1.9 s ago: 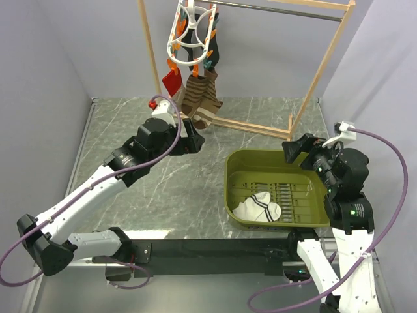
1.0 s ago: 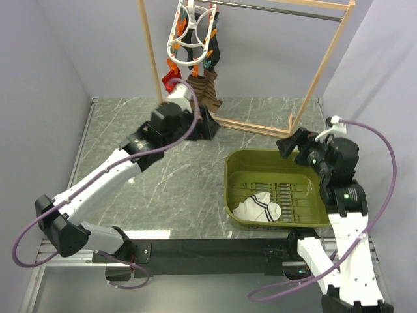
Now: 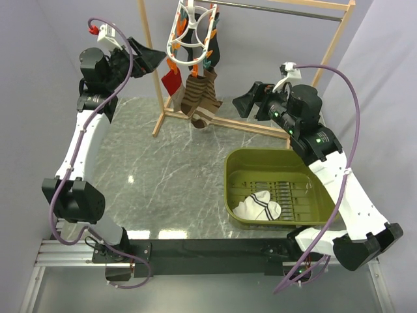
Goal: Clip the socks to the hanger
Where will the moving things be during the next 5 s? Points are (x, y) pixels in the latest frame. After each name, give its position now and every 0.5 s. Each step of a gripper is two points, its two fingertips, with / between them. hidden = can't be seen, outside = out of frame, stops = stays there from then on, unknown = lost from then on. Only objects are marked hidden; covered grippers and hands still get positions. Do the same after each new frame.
robot's left gripper: (151, 58)/(164, 53) (170, 48)/(186, 46) (185, 55)/(202, 54) (202, 56)/(220, 55) (146, 31)/(164, 24) (175, 51)/(189, 44) (197, 55)/(209, 48) (202, 50)/(214, 42) (201, 48)/(213, 41) (200, 47)/(213, 41) (200, 51)/(213, 44)
robot's right gripper: (234, 100)/(254, 100) (238, 102)/(258, 103) (242, 108)/(262, 109) (243, 108)/(263, 109) (239, 105)/(259, 106) (238, 99)/(258, 100) (230, 73)/(248, 77) (219, 50)/(232, 58) (219, 43)/(226, 49) (222, 51)/(230, 57) (226, 51)/(229, 53)

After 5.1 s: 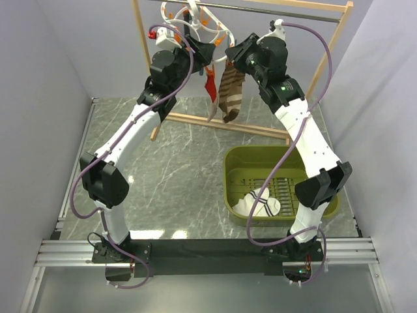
white oval clip hanger: (197, 33) (194, 34) (191, 36) stops
robot's left gripper: (198, 51)/(212, 44) (158, 30)/(173, 22) (155, 37)/(166, 25) (159, 36)/(165, 27) (164, 43)/(168, 36) (170, 48)/(175, 42) (167, 52)/(173, 45) (165, 56)/(173, 49) (143, 54)/(153, 51) (158, 60)/(170, 58) (159, 50)/(169, 49)
robot's right gripper: (227, 50)/(230, 52) (235, 41)/(237, 43) (235, 38)/(237, 40) (234, 36)/(237, 38) (239, 33)/(251, 41) (244, 31)/(258, 37) (206, 64)/(220, 61) (180, 74)/(193, 67) (181, 62)/(194, 56) (183, 58)/(196, 53) (183, 58)/(196, 53)

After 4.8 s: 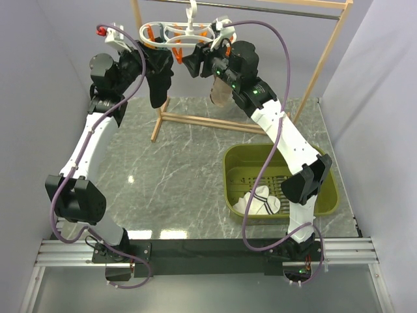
robot's left gripper: (159, 52)/(169, 51) (160, 52)/(171, 50) (160, 49)/(171, 47) (163, 50)/(171, 48) (164, 48)/(168, 47) (167, 49)/(171, 48) (166, 46)/(170, 46) (171, 49)/(175, 48) stops
robot's right gripper: (183, 58)/(196, 53) (184, 58)/(197, 53) (185, 57)/(198, 52) (187, 56)/(200, 51) (187, 56)/(199, 52) (200, 70)/(214, 65) (253, 134)/(270, 138) (256, 168)/(272, 174) (252, 191)/(269, 196) (255, 194)/(263, 197) (258, 193)/(258, 193)

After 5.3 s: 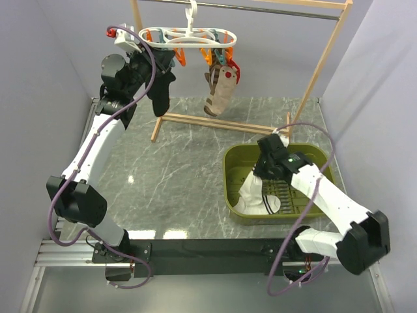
white oval clip hanger: (188, 40) (189, 40) (192, 42) (192, 42) (192, 42) (190, 44) (190, 46) (191, 46) stops
white sock with black stripes: (251, 186) (245, 164) (220, 131) (184, 104) (182, 106) (189, 94) (184, 90) (187, 97) (182, 99) stops
robot's left gripper: (169, 52)/(173, 51) (173, 54)/(177, 53) (181, 57)/(185, 57) (180, 55)/(184, 54) (180, 57)/(184, 56) (179, 56)/(183, 55) (179, 56)/(183, 56) (180, 57)/(184, 57) (180, 56)/(184, 57) (182, 58)/(186, 59) (183, 59)/(187, 59)
robot's right gripper: (257, 174)/(257, 174) (251, 155)/(251, 155) (216, 118)/(216, 118) (183, 97)/(183, 97) (182, 97)/(182, 97) (191, 82)/(191, 82) (189, 77)/(189, 77) (188, 88)/(188, 88) (181, 90)/(181, 90) (181, 89)/(181, 89) (181, 84)/(181, 84)

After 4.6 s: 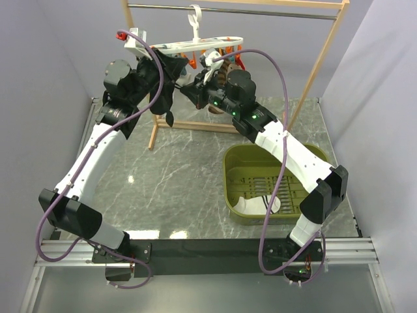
white sock with black stripes: (182, 98) (184, 100) (185, 100) (183, 97) (181, 94) (179, 92) stops
robot's left gripper: (183, 59)/(187, 59) (183, 58)/(187, 59) (174, 53)/(178, 53) (176, 53)/(179, 53) (178, 53)/(181, 53) stops
robot's right gripper: (181, 88)/(181, 88) (181, 84)/(181, 84) (183, 96)/(183, 96) (183, 88)/(183, 88) (180, 81)/(180, 81) (178, 83)/(178, 83) (177, 84)/(177, 84) (174, 83)/(174, 83) (174, 81)/(174, 81) stops

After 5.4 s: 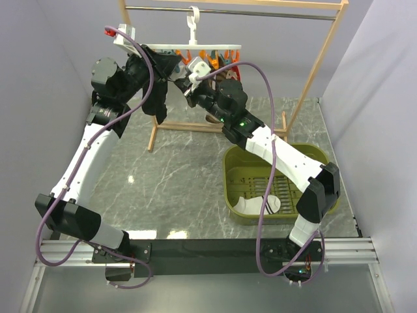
white sock with black stripes: (258, 205) (258, 205) (258, 205) (258, 205) (258, 205) (258, 205) (257, 205) (254, 203) (252, 201) (247, 186) (243, 169)
robot's left gripper: (176, 55)/(180, 56) (177, 55)/(180, 56) (176, 55)/(181, 56) (169, 55)/(183, 58) (166, 55)/(181, 57) (160, 77)/(177, 80) (156, 121)/(175, 122) (156, 136)/(174, 134) (157, 137)/(175, 135) (166, 136)/(183, 136) (201, 140)/(214, 148)
robot's right gripper: (175, 81)/(175, 81) (174, 77)/(174, 77) (172, 78)/(172, 78) (172, 79)/(172, 79) (171, 109)/(187, 93) (231, 133)/(254, 131) (251, 167)/(272, 174) (253, 196)/(273, 203) (264, 200)/(264, 200) (259, 171)/(259, 171) (253, 155)/(253, 155)

